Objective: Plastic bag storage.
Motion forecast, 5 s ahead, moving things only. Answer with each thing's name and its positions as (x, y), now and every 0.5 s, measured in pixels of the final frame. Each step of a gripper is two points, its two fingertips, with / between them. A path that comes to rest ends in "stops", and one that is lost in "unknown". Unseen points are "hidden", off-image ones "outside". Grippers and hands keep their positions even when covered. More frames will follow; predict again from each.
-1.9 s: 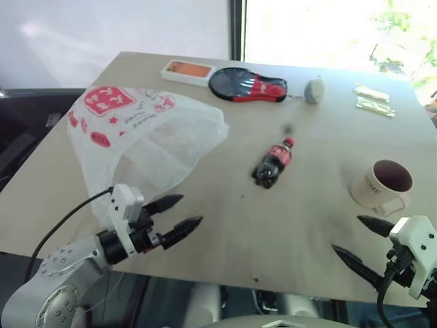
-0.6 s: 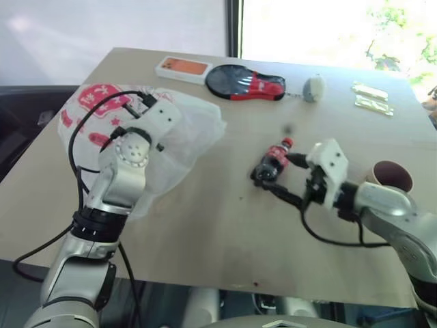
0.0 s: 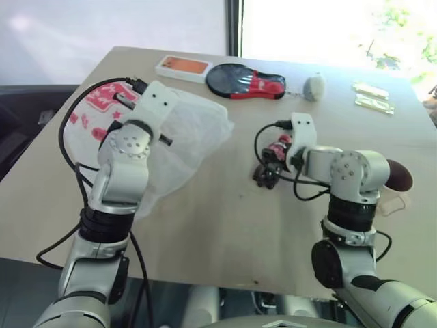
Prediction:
white plastic bag with red print: (142, 139) (152, 139) (158, 143) (159, 143) (169, 138) (197, 139) (248, 137) (264, 139) (269, 142) (272, 146) (272, 146)
small cola bottle: (274, 163) (286, 170) (283, 171) (281, 168) (247, 161) (197, 146) (204, 159) (214, 162) (220, 161) (224, 161) (225, 162)
pink HOME mug: (382, 186) (387, 192) (377, 187) (373, 184) (378, 183) (387, 189) (386, 191) (390, 191) (394, 192) (397, 191) (404, 192)
left gripper: (154, 118)/(158, 122) (157, 114)/(159, 117) (163, 111)/(165, 113) (164, 110)/(167, 112) (194, 101)/(196, 103) (203, 94)/(205, 97) (213, 107)/(215, 109) (224, 110)/(225, 112) (233, 110)/(235, 112) (240, 111)/(241, 113) (241, 112)/(242, 114)
right gripper: (272, 146)/(262, 163) (287, 153)/(275, 168) (286, 163)/(273, 181) (283, 163)/(271, 182) (254, 159)/(240, 185) (231, 134)/(213, 158) (284, 127)/(263, 161) (326, 142)/(306, 173) (361, 161)/(343, 185) (389, 174)/(372, 191) (396, 179)/(386, 192)

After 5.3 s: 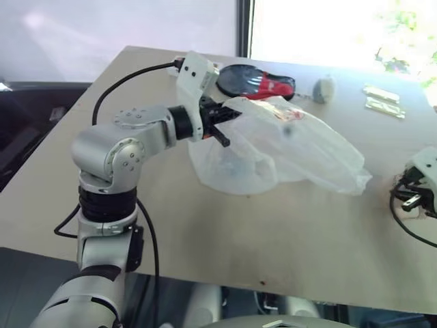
white plastic bag with red print: (272, 146) (262, 143) (253, 141) (243, 143) (237, 145) (244, 143) stops
small cola bottle: (225, 162) (225, 162) (225, 161) (220, 162) (212, 165) (212, 167) hidden hidden hidden hidden hidden
pink HOME mug: (408, 193) (355, 163) (299, 143) (259, 132) (243, 142) (249, 159) (246, 159) (245, 159) (247, 157) stops
left gripper: (241, 112)/(242, 114) (240, 117)/(241, 120) (242, 123)/(243, 125) (236, 127)/(238, 129) (231, 108)/(233, 110) (229, 110)/(230, 116) (223, 136)/(223, 153) (229, 179)/(230, 207) (271, 183)/(273, 195) (281, 188)/(287, 194) (256, 201)/(266, 215)
right gripper: (401, 181)/(394, 192) (360, 158)/(343, 167) (305, 137)/(288, 146) (262, 126)/(248, 134) (261, 123)/(246, 140) (298, 119)/(278, 144) (306, 128)/(296, 141) (311, 137)/(309, 141) (308, 140)/(305, 144) (303, 140)/(300, 145) (296, 137)/(293, 142)

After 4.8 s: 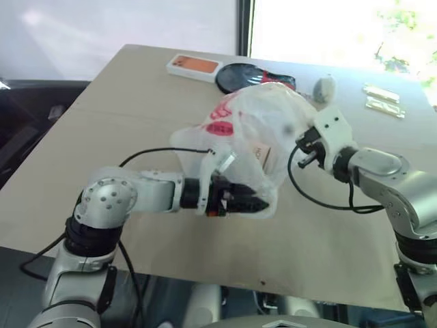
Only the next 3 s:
white plastic bag with red print: (247, 143) (247, 144) (247, 145) (242, 135) (230, 72) (257, 82) (266, 157)
small cola bottle: hidden hidden hidden hidden (212, 121) (225, 102) hidden
pink HOME mug: (250, 155) hidden hidden hidden hidden (283, 106) (281, 159)
left gripper: (257, 193)/(270, 205) (261, 209)/(268, 219) (268, 222)/(271, 226) (281, 178)/(282, 180) (157, 0)/(159, 0) (178, 40)/(181, 40) (214, 139)/(216, 141)
right gripper: (299, 138)/(296, 142) (295, 138)/(292, 142) (293, 138)/(290, 143) (290, 137)/(287, 141) (322, 25)/(320, 27) (344, 52)/(339, 54) (326, 181)/(311, 191)

